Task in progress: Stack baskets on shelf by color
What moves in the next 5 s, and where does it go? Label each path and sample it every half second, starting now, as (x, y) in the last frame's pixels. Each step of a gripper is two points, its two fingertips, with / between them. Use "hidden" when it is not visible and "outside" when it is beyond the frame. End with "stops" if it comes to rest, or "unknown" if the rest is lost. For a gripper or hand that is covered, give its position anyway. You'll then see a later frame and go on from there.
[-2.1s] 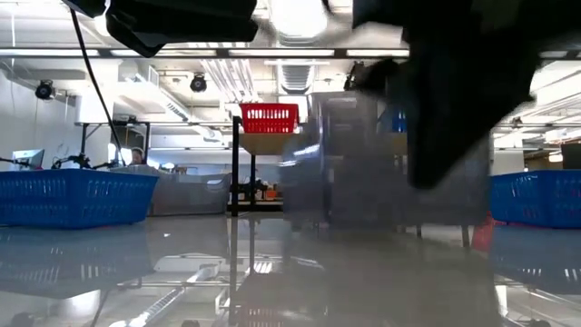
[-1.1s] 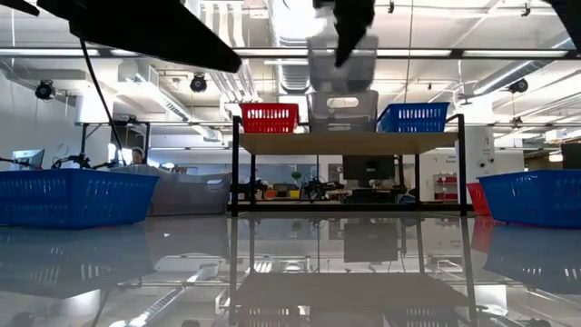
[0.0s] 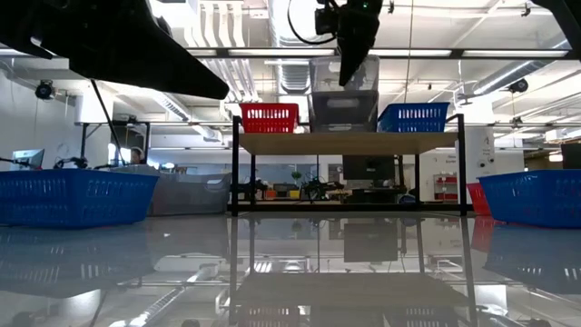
translucent gray bin: (344, 91) (342, 93) (343, 104) stops
robot's left gripper: (223, 91)/(222, 90) (223, 91)/(222, 89) (226, 86)/(225, 83) (225, 86)/(225, 83) (225, 86)/(225, 83) (226, 86)/(225, 82) (228, 80)/(228, 76) (206, 17)/(212, 8) (175, 97)/(180, 97) (124, 138)/(124, 141) (102, 162)/(93, 168)
robot's right gripper: (343, 83)/(343, 83) (342, 81)/(342, 82) (341, 77)/(341, 80) (342, 97)/(341, 97) (343, 97)/(343, 97) (342, 94)/(341, 95) (358, 40)/(358, 42) (419, 61)/(414, 65) (450, 150)/(438, 150) (445, 157)/(432, 157) (454, 155)/(440, 155)

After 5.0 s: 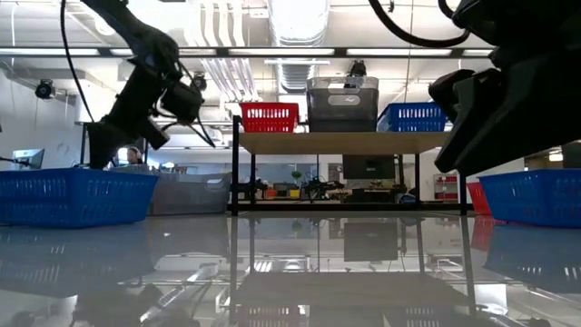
translucent gray bin: (172, 192) (184, 181) (188, 189) stops
red plastic basket: hidden hidden (116, 198) (121, 157) (163, 132) (213, 114) (263, 96) (267, 98) (271, 103) (271, 114) (271, 114)
robot's left gripper: (102, 162)/(93, 168) (115, 181)/(108, 188) (111, 191)/(111, 191) (110, 148)/(110, 148) (173, 55)/(173, 55) (260, 51)/(260, 51) (270, 89)/(270, 89) (264, 93)/(264, 93) (266, 95)/(266, 96) (267, 88)/(267, 89) (226, 85)/(229, 87)
robot's right gripper: (454, 155)/(440, 155) (457, 148)/(445, 149) (456, 149)/(446, 149) (451, 147)/(442, 147) (446, 141)/(438, 141) (434, 123)/(426, 124) (435, 124)/(427, 125) (436, 126)/(428, 127) (435, 126)/(428, 127) (440, 128)/(432, 128) (476, 147)/(468, 147)

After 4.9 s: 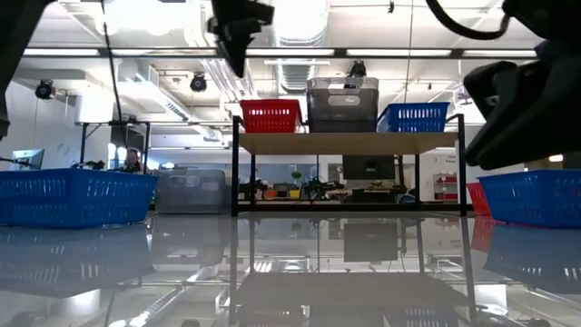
blue plastic basket: (552, 198) (552, 198) (552, 198) (552, 198) (552, 198) (552, 198) (552, 198) (545, 195) (486, 110) (414, 5) (412, 83)
robot's left gripper: (237, 76)/(239, 77) (234, 115)/(234, 115) (241, 113)/(241, 113) (244, 110)/(244, 110) (208, 72)/(208, 72) (229, 90)/(229, 90) (246, 124)/(246, 124) (261, 139)/(261, 139) (263, 134)/(263, 134) (266, 128)/(266, 128) (266, 129)/(266, 129)
robot's right gripper: (475, 149)/(467, 149) (466, 128)/(458, 128) (465, 126)/(457, 126) (465, 125)/(457, 126) (493, 68)/(490, 71) (505, 101)/(506, 104) (493, 157)/(503, 158) (509, 188)/(512, 187) (532, 57)/(532, 58) outside (406, 70)/(406, 70)

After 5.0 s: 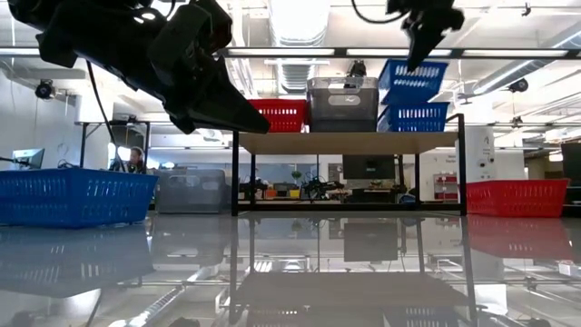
blue plastic basket: (412, 83) (411, 97) (411, 101) (412, 114) stops
red plastic basket: (517, 198) (517, 198) (517, 198) (517, 198) (517, 198) (517, 198) (517, 198) (517, 198) (517, 198) (526, 198) (538, 198)
robot's right gripper: (406, 70)/(406, 70) (406, 85)/(406, 85) (408, 85)/(406, 84) (417, 98)/(413, 98) (417, 100)/(415, 99) (442, 82)/(440, 85) (516, 115)/(511, 118) (522, 164)/(517, 159) (514, 183)/(513, 170) (526, 203)/(517, 190) (518, 159)/(500, 169)

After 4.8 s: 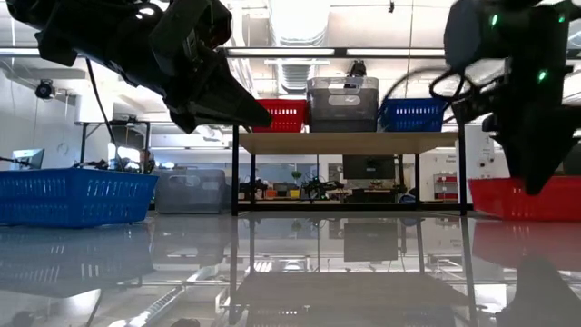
red plastic basket: (532, 198) (547, 197) (547, 197) (402, 181) (300, 185) (266, 197) (267, 197) (267, 197) (267, 159) (268, 120) (270, 86)
robot's left gripper: (269, 122)/(269, 122) (268, 123)/(268, 123) (269, 122)/(269, 122) (262, 113)/(262, 113) (234, 50)/(234, 50) (244, 51)/(244, 50) (293, 131)/(301, 130) (282, 180)/(289, 184) (270, 89)/(270, 89) (254, 43)/(254, 43) (267, 75)/(267, 75)
robot's right gripper: (528, 186)/(517, 183) (500, 96)/(471, 115) (568, 165)/(550, 161) (454, 175)/(453, 175) (279, 133)/(279, 134) (371, 106)/(367, 109) (454, 102)/(452, 102) (456, 111)/(455, 111) (456, 112)/(455, 111) (453, 108)/(452, 108) (452, 107)/(451, 107)

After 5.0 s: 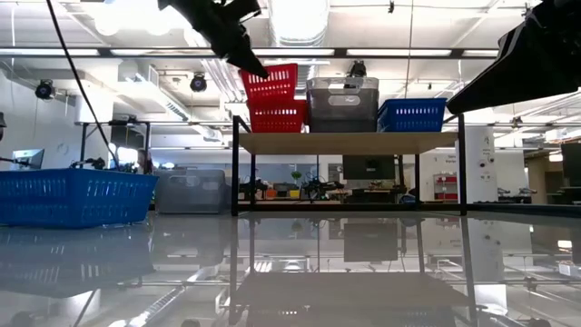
red plastic basket: (270, 86) (272, 97) (273, 107) stops
blue plastic basket: (72, 198) (72, 198) (72, 198) (72, 198) (87, 198) (141, 197) (237, 198) (276, 198) (295, 190) (385, 108) (421, 37)
robot's left gripper: (267, 75)/(267, 75) (270, 86)/(270, 86) (266, 66)/(268, 66) (188, 69)/(185, 66) (89, 174)/(91, 179) (262, 175)/(261, 175) (322, 148)/(323, 142) (190, 123)/(196, 124) (199, 188)/(206, 185) (207, 190)/(213, 187) (220, 192)/(228, 189)
robot's right gripper: (452, 107)/(451, 107) (451, 106)/(451, 106) (452, 107)/(451, 106) (454, 114)/(453, 114) (449, 110)/(449, 109) (444, 102)/(445, 102) (442, 109)/(440, 110) (311, 111)/(310, 117) (288, 185)/(287, 182) (447, 100)/(446, 100) outside

